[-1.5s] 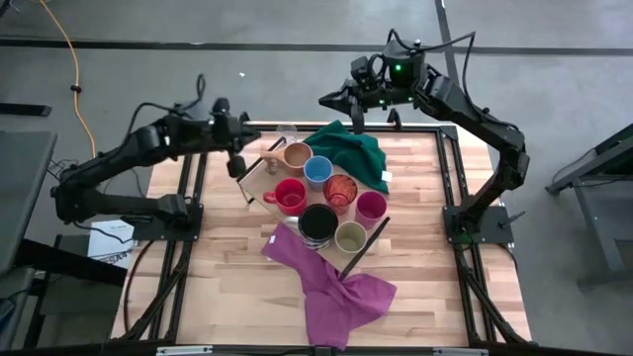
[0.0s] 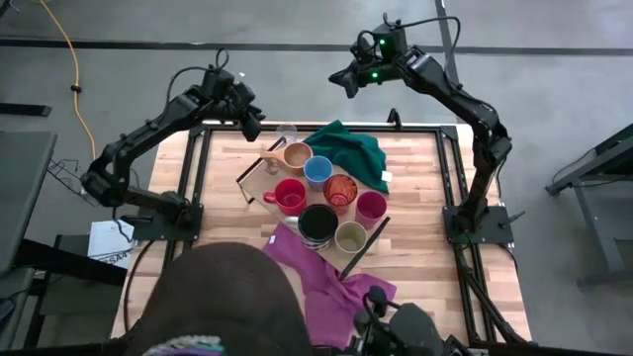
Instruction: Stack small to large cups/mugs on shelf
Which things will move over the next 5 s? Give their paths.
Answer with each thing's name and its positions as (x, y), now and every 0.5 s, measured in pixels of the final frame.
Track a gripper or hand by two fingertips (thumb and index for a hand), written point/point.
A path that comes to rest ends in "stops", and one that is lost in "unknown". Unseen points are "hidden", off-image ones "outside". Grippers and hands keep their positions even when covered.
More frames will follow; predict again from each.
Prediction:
clear plastic cup: (287, 135) (287, 135) (287, 135) (287, 135) (287, 135) (287, 135) (287, 135) (285, 131) (282, 119) (269, 119) (259, 119)
hand on the left: outside outside outside (233, 336)/(215, 321) (231, 336)/(215, 320) (230, 336)/(215, 319) (231, 334)/(217, 319) (230, 331)/(216, 315) (226, 326)/(211, 309) (209, 342)/(197, 323) outside
robot's left gripper: (261, 112)/(264, 116) (265, 113)/(269, 116) (270, 117)/(274, 120) (274, 122)/(277, 125) (276, 125)/(279, 128) (277, 130)/(280, 132) (277, 132)/(279, 132) (281, 122)/(281, 122) (276, 104)/(276, 104) (263, 100)/(263, 100) (253, 99)/(253, 99)

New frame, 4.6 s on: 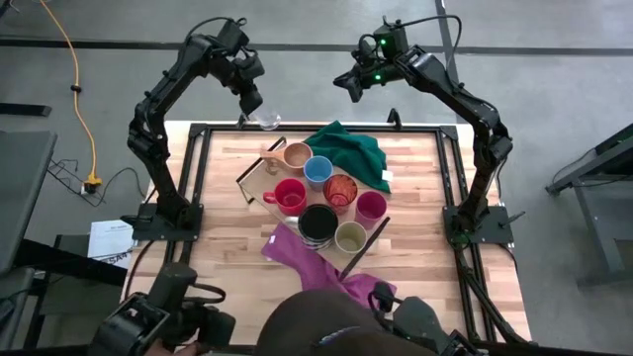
clear plastic cup: (266, 119) (258, 119) (254, 128) (252, 138) (250, 154) (251, 169) (254, 173) (257, 176) stops
robot's left gripper: (261, 100)/(261, 100) (251, 99)/(251, 99) (249, 112)/(249, 112) (250, 122)/(250, 122) (243, 138)/(243, 138) (246, 154)/(246, 154) (250, 154)/(250, 154) (257, 156)/(257, 156) (262, 160)/(262, 160) stops

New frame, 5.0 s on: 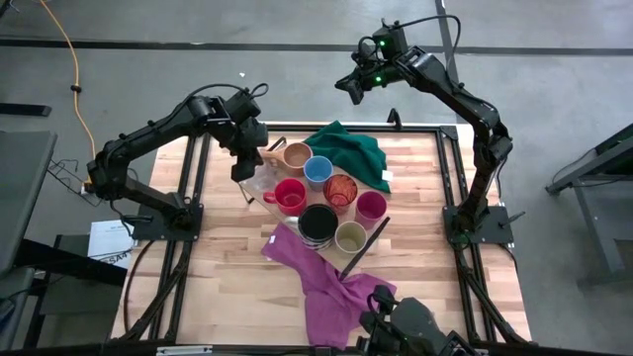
robot's left gripper: (262, 164)/(262, 164) (262, 164)/(262, 164) (262, 163)/(262, 165) (263, 163)/(263, 164) (262, 157)/(262, 159) (256, 132)/(257, 134) (225, 123)/(226, 126) (178, 139)/(178, 141) (179, 157)/(179, 159) (183, 169)/(182, 171) (204, 162)/(204, 164)
robot's right gripper: (335, 86)/(336, 84) (335, 86)/(336, 84) (335, 86)/(336, 84) (335, 86)/(336, 84) (334, 86)/(336, 84) (333, 62)/(334, 60) (368, 62)/(367, 59) (400, 89)/(399, 86) (404, 107)/(402, 105) (399, 110)/(398, 108) (398, 110)/(397, 108)

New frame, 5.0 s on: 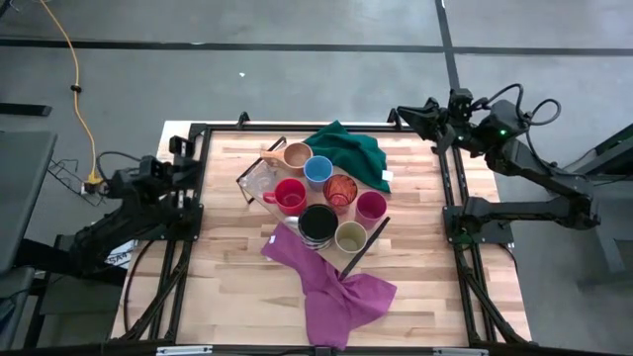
robot's left gripper: (203, 163)/(203, 165) (220, 152)/(221, 154) (231, 154)/(232, 156) (234, 156)/(235, 158) (238, 172)/(239, 174) (239, 201)/(239, 204) (242, 210)/(242, 212) (242, 225)/(241, 228) stops
robot's right gripper: (398, 110)/(397, 108) (393, 116)/(393, 114) (392, 118)/(392, 116) (391, 120)/(391, 118) (392, 118)/(392, 117) (391, 119)/(391, 117) (392, 117)/(392, 116) (392, 116)/(392, 115) (392, 117)/(392, 115) (396, 121)/(395, 119) (448, 151)/(448, 151)

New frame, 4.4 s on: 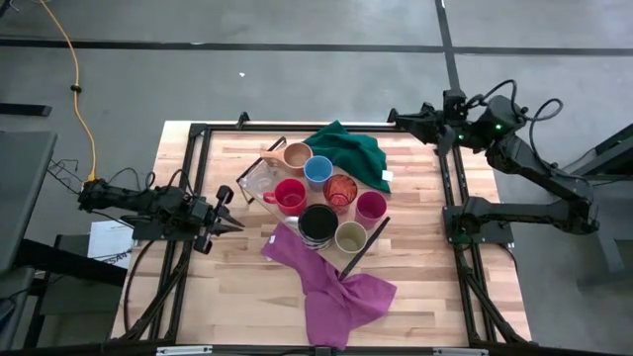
robot's right gripper: (395, 119)/(394, 117) (436, 146)/(436, 146) (488, 166)/(488, 166) (450, 165)/(450, 165) (434, 182)/(434, 182) (419, 202)/(419, 202) (419, 207)/(419, 207) (403, 213)/(403, 213) (395, 215)/(395, 215) stops

